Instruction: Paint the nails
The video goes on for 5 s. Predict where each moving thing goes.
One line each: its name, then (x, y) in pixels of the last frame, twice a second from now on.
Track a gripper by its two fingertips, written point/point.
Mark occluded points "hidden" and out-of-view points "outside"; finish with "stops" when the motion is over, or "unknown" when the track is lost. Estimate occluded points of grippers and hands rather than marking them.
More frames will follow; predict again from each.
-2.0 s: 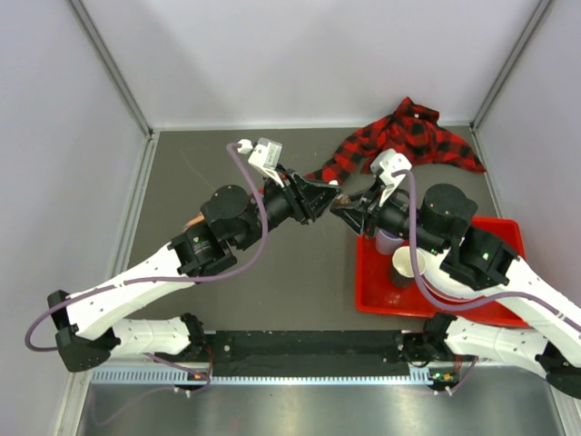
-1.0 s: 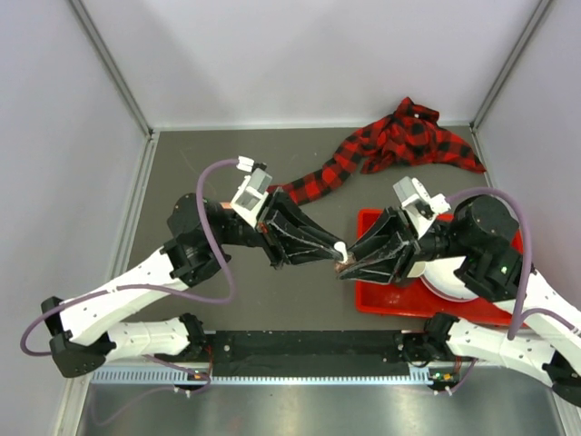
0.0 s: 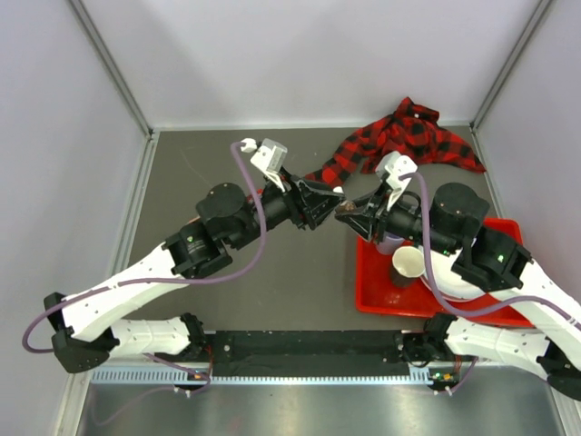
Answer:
nail polish bottle with white cap: (343, 203) (346, 201) (351, 236) (344, 253) (340, 211) (345, 197) (349, 205) (345, 241) (343, 220) (344, 203) (346, 198)
robot's left gripper: (330, 186)/(344, 196) (344, 187)/(349, 191) (359, 220)/(359, 222) (345, 237)/(341, 257) (320, 188)/(333, 201) (336, 183)/(343, 186) (360, 197)/(360, 198) (349, 238)/(348, 241) (321, 201)/(327, 222) (310, 175)/(324, 182) (338, 182)/(349, 188)
robot's right gripper: (337, 211)/(341, 206) (340, 210)/(343, 205) (345, 238)/(346, 231) (334, 262)/(333, 255) (334, 213)/(337, 207) (337, 203)/(341, 198) (346, 212)/(350, 206) (336, 255)/(336, 248) (334, 229)/(336, 222) (335, 210)/(339, 205) (338, 204)/(341, 199)

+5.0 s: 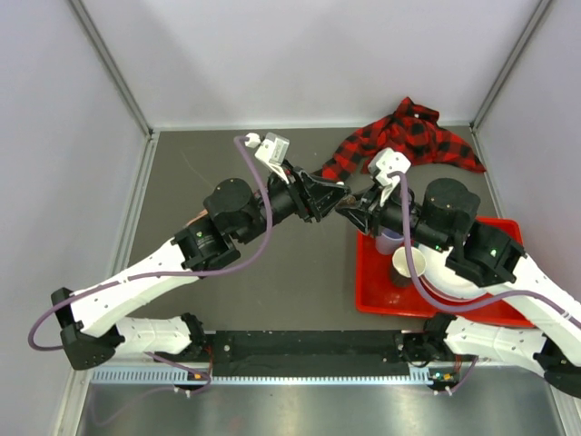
nail polish bottle with white cap: (346, 198) (350, 204) (349, 253) (346, 238) (344, 206) (348, 204) (355, 215) (347, 239) (340, 213) (344, 200) (353, 216)
robot's left gripper: (338, 182)/(349, 188) (349, 188)/(350, 189) (355, 257)/(353, 261) (322, 193)/(334, 223) (324, 177)/(341, 188) (340, 180)/(350, 186) (363, 210)/(364, 214) (362, 229)/(357, 252) (320, 178)/(338, 196) (339, 185)/(349, 191) (359, 202)/(361, 204)
robot's right gripper: (338, 204)/(341, 199) (339, 206)/(343, 201) (338, 273)/(336, 265) (333, 232)/(335, 226) (334, 205)/(338, 199) (337, 202)/(341, 197) (341, 224)/(343, 218) (334, 259)/(333, 252) (331, 215)/(334, 210) (335, 205)/(339, 200) (343, 217)/(346, 211)

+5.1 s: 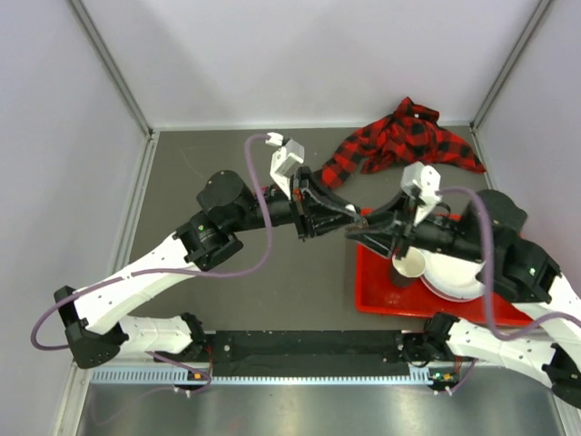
nail polish bottle with white cap: (356, 221) (347, 245) (345, 208) (349, 208) (356, 227) (347, 257) (342, 232) (342, 221) (343, 218) (319, 204) hidden
robot's left gripper: (363, 215)/(363, 219) (356, 214)/(357, 244) (321, 177)/(341, 189) (348, 190)/(349, 191) (363, 222)/(363, 226) (362, 231)/(354, 262) (326, 194)/(339, 211) (336, 202)/(349, 214) (342, 209)/(343, 210) (315, 196)/(318, 198) (320, 251)/(323, 253)
robot's right gripper: (343, 231)/(345, 224) (334, 255)/(334, 248) (337, 213)/(340, 208) (339, 207)/(343, 202) (343, 238)/(345, 231) (335, 271)/(333, 264) (332, 233)/(334, 227) (335, 227)/(338, 221) (336, 225)/(338, 219) (349, 223)/(373, 197) (378, 220)/(408, 200)

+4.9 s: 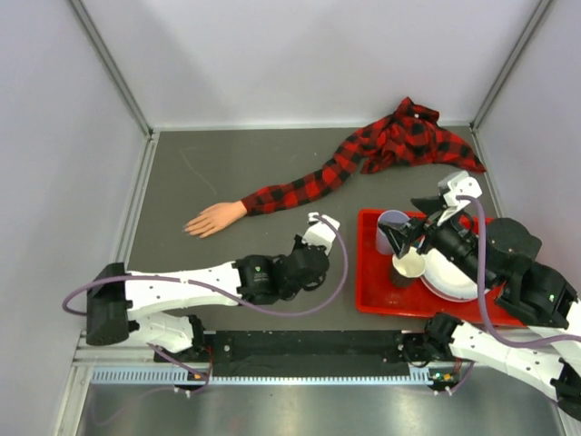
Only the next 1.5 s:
robot's left gripper: (317, 250)/(320, 252) (319, 265)/(322, 266) (319, 269)/(322, 271) (303, 253)/(332, 266)

